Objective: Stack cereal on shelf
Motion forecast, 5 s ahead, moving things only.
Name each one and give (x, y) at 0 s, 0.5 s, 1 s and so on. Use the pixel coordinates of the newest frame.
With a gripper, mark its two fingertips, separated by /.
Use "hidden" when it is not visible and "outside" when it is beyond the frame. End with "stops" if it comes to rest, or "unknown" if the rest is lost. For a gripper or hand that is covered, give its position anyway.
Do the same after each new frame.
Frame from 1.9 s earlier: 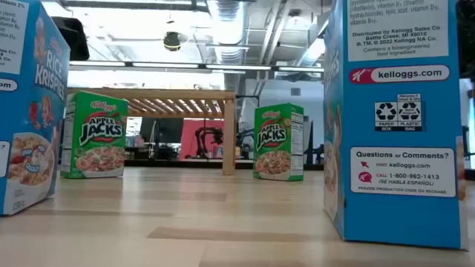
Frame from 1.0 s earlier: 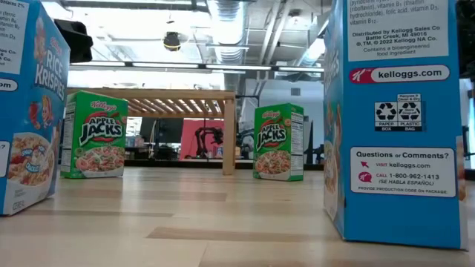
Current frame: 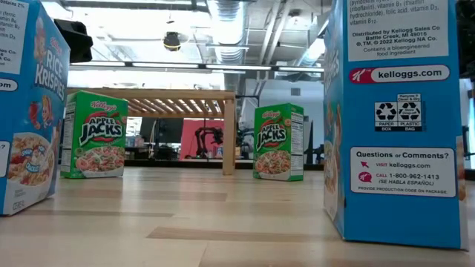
robot's right gripper: (389, 61)/(374, 76) (389, 61)/(374, 76) (389, 61)/(374, 76) (389, 61)/(374, 76) (389, 61)/(374, 76) (389, 61)/(374, 76) (389, 61)/(374, 75) (389, 61)/(374, 75) (388, 48)/(374, 71) (389, 22)/(374, 51) (391, 7)/(375, 38)

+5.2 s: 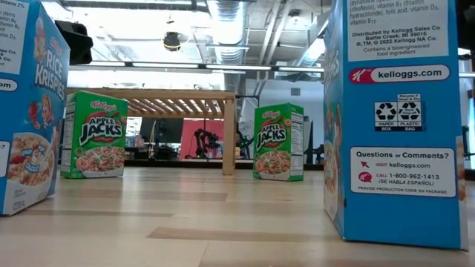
green Apple Jacks cereal box: (278, 142) (278, 142) (278, 142) (278, 142) (278, 142) (278, 142) (278, 142) (279, 142) (279, 142) (279, 142) (277, 120)
robot's right gripper: outside/(376, 29) outside/(371, 1) outside/(342, 18) (302, 41)/(314, 57) (273, 57)/(288, 70) (263, 81)/(281, 96) (263, 94)/(289, 111) (267, 111)/(292, 124) (271, 120)/(290, 129) (275, 122)/(288, 128) (273, 99)/(285, 105)

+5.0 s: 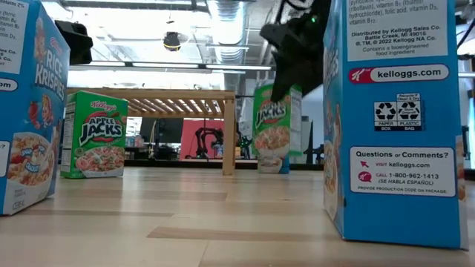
green Apple Jacks cereal box: (277, 120) (272, 82) (257, 57) (241, 45) (228, 57) (228, 67) (220, 68) (219, 68) (220, 72) (219, 80) (219, 83)
robot's right gripper: (273, 99)/(285, 105) (268, 65)/(279, 71) (259, 42)/(266, 47) (243, 28)/(248, 33) (230, 48)/(234, 53) (231, 55)/(235, 59) (225, 58)/(229, 63) (225, 59)/(227, 64) (224, 64)/(227, 68) (223, 69)/(226, 73) (223, 68)/(226, 73)

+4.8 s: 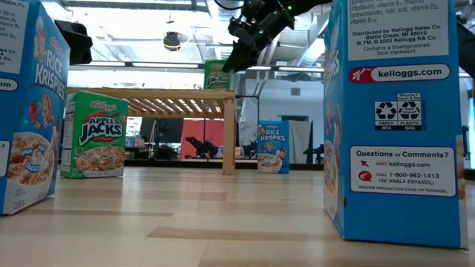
robot's right gripper: (223, 69)/(227, 74) (223, 70)/(227, 74) (226, 72)/(230, 77) (226, 74)/(232, 78) (229, 77)/(235, 80) (242, 74)/(247, 80) (268, 60)/(273, 69) (294, 26)/(295, 37) (330, 11)/(331, 22) (362, 0)/(363, 17) (386, 3)/(388, 20)

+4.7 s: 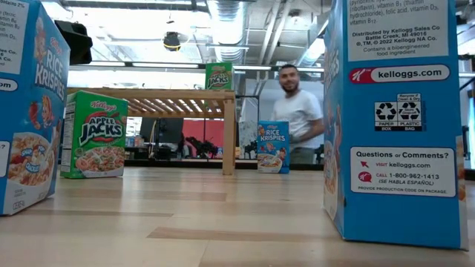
robot's left gripper: (90, 41)/(37, 35) (90, 41)/(37, 35) (91, 45)/(36, 27) (95, 30)/outside (98, 42)/(52, 8) (106, 21)/outside outside outside outside outside (103, 2)/outside
robot's right gripper: (372, 1)/(374, 17) (392, 5)/(394, 22) outside/(405, 18) outside/(401, 14) stops

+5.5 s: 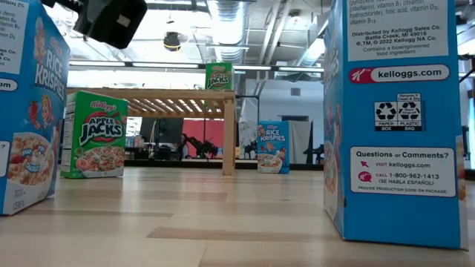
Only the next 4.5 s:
blue Rice Krispies cereal box: (22, 107) (22, 107) (22, 107) (25, 107) (22, 104) (35, 85) (92, 18) (154, 2) (166, 3) (171, 18)
robot's left gripper: (90, 20)/outside (89, 38)/outside (91, 66)/outside (96, 65)/outside (76, 59)/outside (82, 46)/(13, 2) outside outside outside (171, 4)/outside
robot's right gripper: outside/(402, 15) outside/(402, 15) outside/(402, 15) outside/(403, 15) outside/(403, 16) outside/(403, 16) outside/(403, 16) (397, 4)/(398, 21) stops

